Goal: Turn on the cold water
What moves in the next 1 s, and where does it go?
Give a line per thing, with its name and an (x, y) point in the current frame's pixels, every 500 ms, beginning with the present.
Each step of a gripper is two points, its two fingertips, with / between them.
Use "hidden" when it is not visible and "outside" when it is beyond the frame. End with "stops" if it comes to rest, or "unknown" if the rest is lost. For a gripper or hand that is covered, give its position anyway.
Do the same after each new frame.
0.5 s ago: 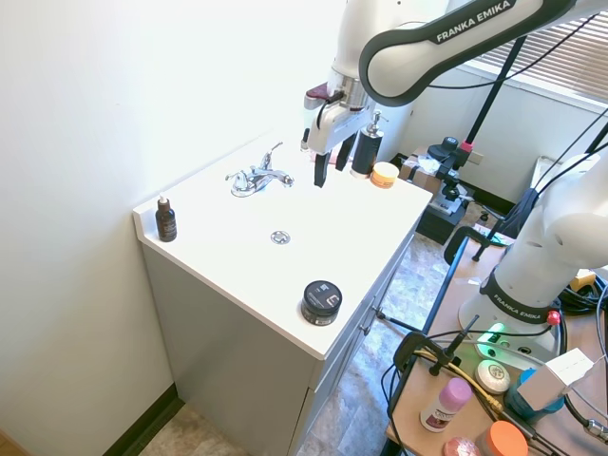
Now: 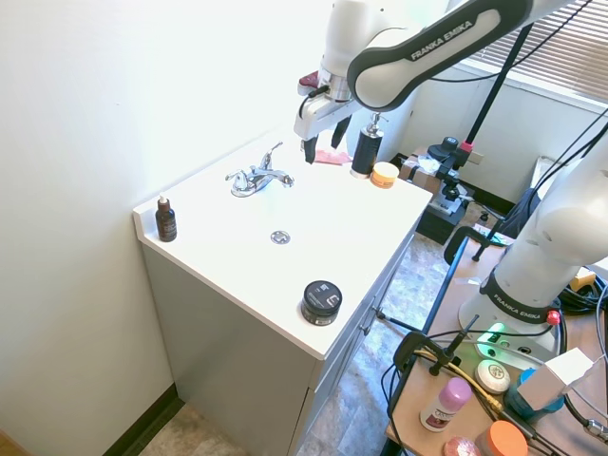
gripper: (343, 147)/(321, 160) (314, 116)/(288, 127) (308, 128)/(282, 141)

